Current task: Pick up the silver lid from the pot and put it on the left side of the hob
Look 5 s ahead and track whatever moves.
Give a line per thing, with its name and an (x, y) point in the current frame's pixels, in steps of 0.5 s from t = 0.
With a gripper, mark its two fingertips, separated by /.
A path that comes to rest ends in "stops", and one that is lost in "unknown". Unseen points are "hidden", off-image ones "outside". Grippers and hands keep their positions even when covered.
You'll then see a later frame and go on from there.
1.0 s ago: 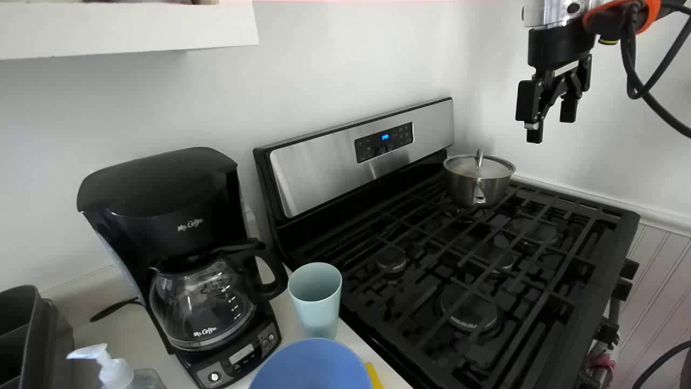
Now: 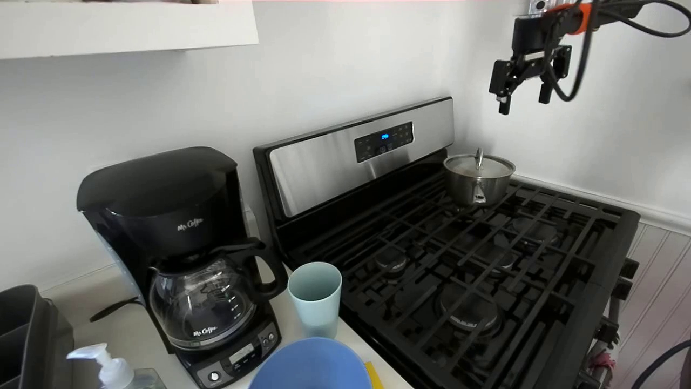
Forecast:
silver lid: (478, 165) (478, 165) (478, 165) (478, 165) (478, 166) (478, 166) (475, 169) (469, 177) (462, 185) (449, 196) (441, 203)
gripper: (542, 103)/(505, 114) (523, 109)/(487, 116) (523, 119)/(490, 125) (510, 140)/(480, 141) (500, 151)/(473, 153) (487, 159)/(476, 159) (479, 158)/(475, 158) (472, 157)/(469, 158) (461, 179)/(459, 180) (445, 189)/(444, 191) (441, 193)/(439, 195)

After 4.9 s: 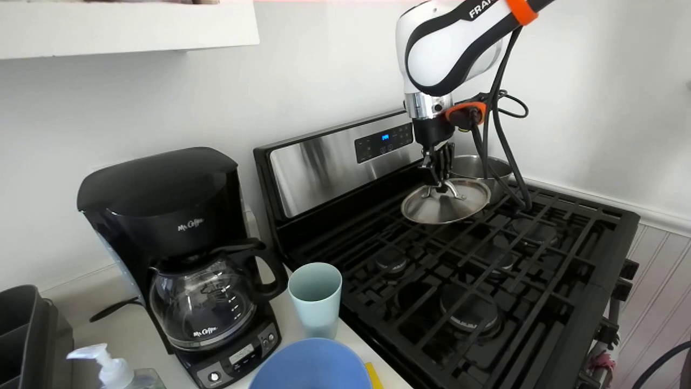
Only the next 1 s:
silver lid: (446, 200) (410, 220) (389, 234)
gripper: (444, 191)/(442, 193) (408, 211)/(407, 213) (386, 228)/(385, 230)

